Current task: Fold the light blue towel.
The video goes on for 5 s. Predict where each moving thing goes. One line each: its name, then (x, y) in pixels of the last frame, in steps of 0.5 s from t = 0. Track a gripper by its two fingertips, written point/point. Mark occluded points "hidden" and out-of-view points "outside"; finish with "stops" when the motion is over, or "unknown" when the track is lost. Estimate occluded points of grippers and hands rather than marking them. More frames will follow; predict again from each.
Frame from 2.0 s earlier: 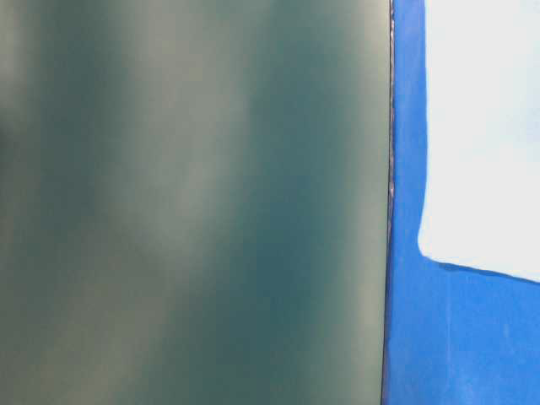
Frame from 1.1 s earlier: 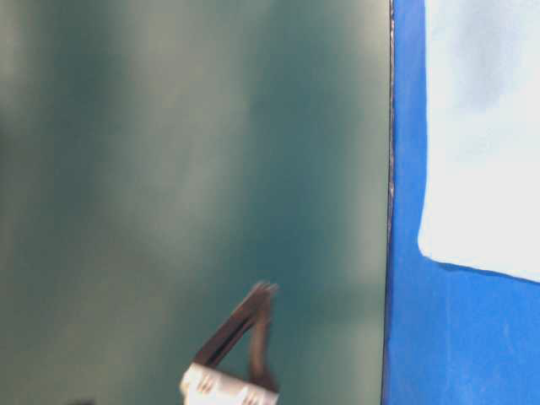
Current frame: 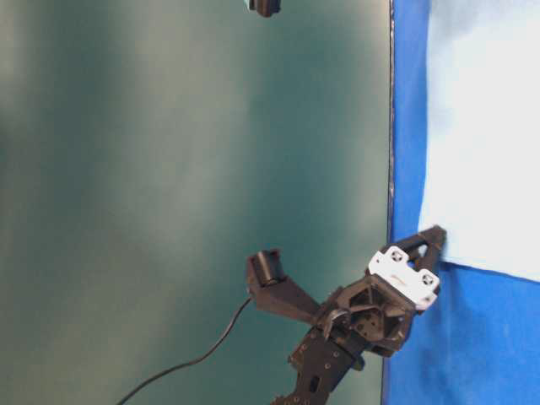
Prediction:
light blue towel: (484, 131) (483, 132) (493, 131) (503, 130) (512, 130) (517, 133) (517, 139) (517, 139) (517, 139) (516, 138) (506, 138)
robot's left gripper: (423, 236)/(433, 225) (427, 231)/(429, 229) (393, 230)/(394, 228) (445, 248)/(448, 247) outside outside (528, 262)/outside (437, 244)/(475, 248) (479, 241)/(522, 242) (507, 247)/(528, 248) (515, 247)/(519, 247)

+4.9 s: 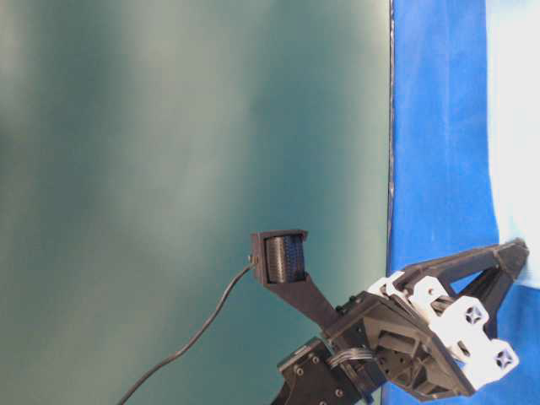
light blue towel: (515, 137) (464, 144) (420, 137) (405, 112) (418, 91) (412, 45) (457, 8) (475, 80) (477, 104) (477, 116) (480, 127)
robot's left gripper: (517, 247)/(521, 247) (407, 247)/(410, 247) (335, 246)/(337, 247) (317, 202)/(320, 203) (322, 74)/(325, 73) outside outside (476, 71)/(481, 68) (496, 124)/(504, 122) (462, 120)/(526, 103) (279, 192)/(295, 206)
robot's right gripper: outside outside outside outside (280, 103)/(275, 94) (281, 103)/(276, 94) (302, 52)/(296, 44) (362, 159)/(354, 150) (363, 181)/(354, 172) (359, 190)/(333, 170) (290, 150)/(269, 138)

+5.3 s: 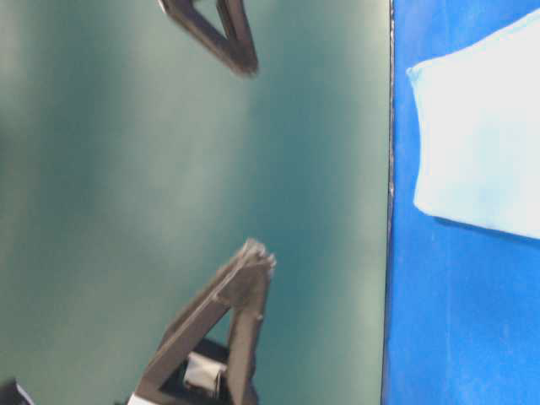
light blue towel: (482, 133) (482, 133) (482, 133) (482, 133) (484, 134) (486, 135) (478, 136) (466, 137) (469, 132) (496, 123) (506, 126)
robot's left gripper: (246, 251)/(253, 267) (235, 316)/(239, 333) (236, 299)/(239, 310) (323, 222)/(340, 197) (398, 213)/(421, 185) (434, 203)/(437, 201) (408, 196)/(410, 194) (389, 204)/(391, 201) (400, 205)/(403, 204) (498, 212)/(504, 213) outside
robot's right gripper: (239, 62)/(231, 66) outside/(251, 2) outside/(249, 8) (361, 62)/(343, 51) (437, 94)/(416, 79) (431, 99)/(423, 94) (416, 101)/(408, 95) (392, 101)/(384, 96) (400, 58)/(391, 57) (490, 14)/(475, 19) outside/(522, 16)

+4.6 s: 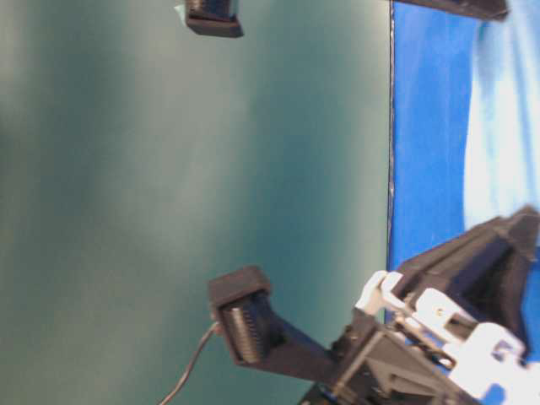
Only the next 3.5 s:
light blue towel: (505, 122) (506, 127) (507, 131) stops
robot's left gripper: (522, 209)/(529, 210) outside (522, 212)/outside (357, 285)/(392, 321) outside outside outside outside
robot's right gripper: (512, 6)/(496, 12) outside/(523, 19) outside/(506, 29) outside outside outside outside outside

